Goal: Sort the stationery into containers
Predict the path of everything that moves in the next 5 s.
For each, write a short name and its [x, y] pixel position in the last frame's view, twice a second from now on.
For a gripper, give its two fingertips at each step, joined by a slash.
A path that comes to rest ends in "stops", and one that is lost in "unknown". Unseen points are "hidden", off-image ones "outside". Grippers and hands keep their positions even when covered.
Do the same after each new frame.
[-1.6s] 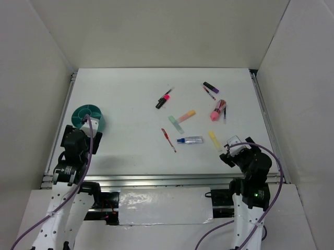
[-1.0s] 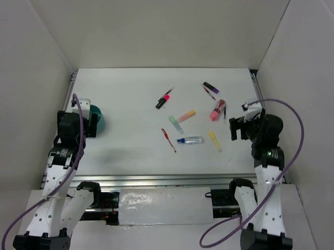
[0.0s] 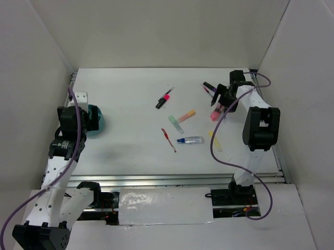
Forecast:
clear tube with pink cap: [218, 110] [216, 111] [214, 111] [205, 103] [183, 118] [179, 127] [182, 127] [176, 132] [173, 136] [174, 139] [174, 142]
robot's left gripper: [71, 119]/[91, 118] [72, 119]/[92, 119] [72, 118]/[92, 119] [94, 109]/[111, 121] [113, 103]/[119, 123] [139, 93]/[141, 112] [169, 129]/[163, 145] [179, 142]/[169, 155] [180, 141]/[172, 152] [179, 142]/[174, 150] [178, 147]/[173, 156]
robot's right gripper: [212, 106]/[224, 112] [211, 104]/[222, 109] [212, 106]/[218, 109] [201, 91]/[208, 94] [173, 124]/[178, 125] [173, 120]/[178, 123] [175, 122]/[180, 126] [166, 130]/[171, 134] [166, 132]/[172, 137] [165, 134]/[170, 138] [165, 132]/[174, 139]

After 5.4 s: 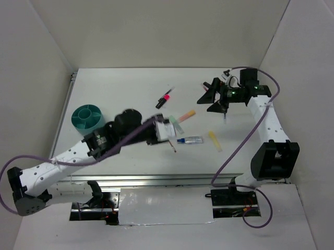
clear tube with pink cap: hidden [92, 99] [77, 101] [79, 105] [81, 108] [84, 113] [85, 115] hidden hidden hidden hidden
clear bottle with blue cap: [190, 140] [190, 140] [190, 140] [190, 140] [190, 140] [190, 140] [190, 140] [190, 140] [190, 140] [179, 132] [151, 111]
robot's left gripper: [167, 122]/[170, 133] [87, 90]/[96, 91] [66, 94]/[75, 93] [70, 98]/[78, 97] [73, 103]/[82, 102] [74, 109]/[86, 108] [67, 83]/[83, 87] [108, 103]/[120, 115] [110, 106]/[121, 117] [111, 107]/[124, 115] [131, 105]/[140, 112]
robot's right gripper: [197, 103]/[206, 110] [205, 106]/[216, 111] [204, 110]/[215, 115] [202, 111]/[214, 116] [202, 112]/[213, 116] [202, 112]/[214, 117] [199, 122]/[208, 118] [195, 141]/[200, 131] [196, 147]/[198, 140] [185, 131]/[187, 125] [153, 124]/[155, 119]

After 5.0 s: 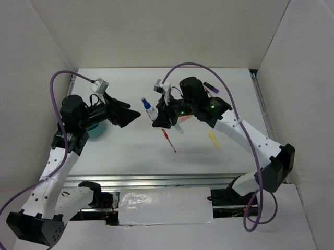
clear bottle with blue cap: [151, 111] [144, 115] [132, 113] [64, 91] [61, 97] [66, 102] [73, 110] [76, 113] [78, 114] [78, 115] hidden
robot's left gripper: [131, 105]/[140, 112] [138, 105]/[144, 109] [130, 103]/[133, 104] [56, 82]/[60, 81] [54, 87]/[58, 87] [61, 93]/[65, 93] [70, 102]/[73, 102] [73, 104]/[76, 104] [72, 102]/[81, 103] [66, 91]/[77, 92] [111, 75]/[121, 80]
robot's right gripper: [153, 124]/[155, 119] [146, 128]/[148, 123] [143, 126]/[150, 115] [156, 114]/[165, 105] [157, 114]/[167, 106] [159, 113]/[169, 106] [160, 113]/[170, 105] [160, 113]/[170, 106] [160, 114]/[170, 107] [160, 113]/[171, 106] [173, 103]/[186, 100]

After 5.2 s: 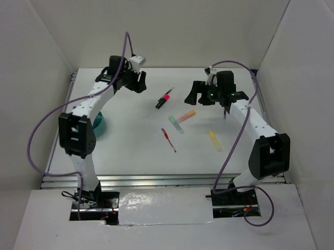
black highlighter with pink cap: [162, 102] [162, 102] [162, 102] [162, 104] [154, 95] [149, 93] [145, 94] [150, 92] [154, 92] [152, 115] [149, 119]
robot's left gripper: [137, 83]/[146, 88] [149, 102]/[158, 106] [154, 104]/[162, 108] [157, 107]/[161, 109] [149, 106]/[153, 108] [140, 100]/[144, 103] [139, 102]/[143, 104] [141, 99]/[145, 101] [131, 100]/[142, 106] [139, 101]/[144, 109] [146, 105]/[149, 111]
robot's right gripper: [185, 101]/[198, 101] [196, 102]/[208, 104] [197, 102]/[208, 104] [196, 103]/[207, 105] [183, 102]/[193, 104] [156, 87]/[164, 85] [149, 91]/[156, 92] [141, 96]/[143, 96] [153, 96]/[154, 96] [151, 122]/[151, 121] [148, 128]/[147, 126]

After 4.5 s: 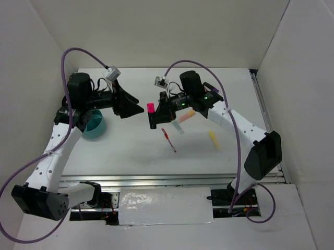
black highlighter with pink cap: [152, 116] [149, 119] [143, 119] [120, 109] [94, 98] [92, 100] [93, 104] [93, 109] [94, 113] stops
robot's left gripper: [139, 101]/[144, 109] [146, 105]/[149, 111] [148, 110]/[149, 112] [114, 96]/[115, 96] [88, 89]/[91, 89] [89, 91]/[91, 91] [90, 97]/[92, 97] [86, 98]/[96, 99] [97, 86]/[110, 91] [107, 91]/[119, 96] [108, 93]/[120, 97]
robot's right gripper: [151, 122]/[151, 121] [148, 128]/[147, 126] [146, 128]/[146, 125] [153, 117]/[156, 110] [158, 112]/[164, 106] [160, 111]/[165, 106] [160, 110]/[167, 106] [167, 103]/[176, 99] [191, 79]/[203, 75] [213, 89]/[223, 87] [215, 86]/[223, 84]

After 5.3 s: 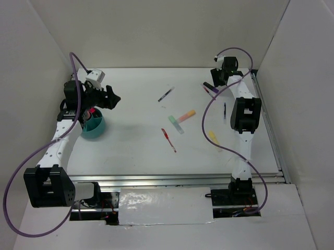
black highlighter with purple cap: [211, 87] [208, 91] [206, 92] [197, 99] [196, 101] [196, 101] [196, 101] [196, 101] [192, 103] [186, 107] [186, 108]
clear pen with dark red grip: [209, 92] [207, 94] [200, 99] [198, 102] [198, 104] [198, 104] [198, 104] [198, 104] [194, 106] [189, 111] [188, 112]
robot's right gripper: [215, 85]/[224, 82] [210, 84]/[218, 79] [209, 88]/[214, 82] [197, 97]/[202, 91] [199, 94]/[204, 89] [196, 99]/[202, 94] [197, 101]/[202, 96] [196, 104]/[201, 98] [195, 106]/[197, 103] [189, 112]/[190, 109] [188, 114]/[190, 112]

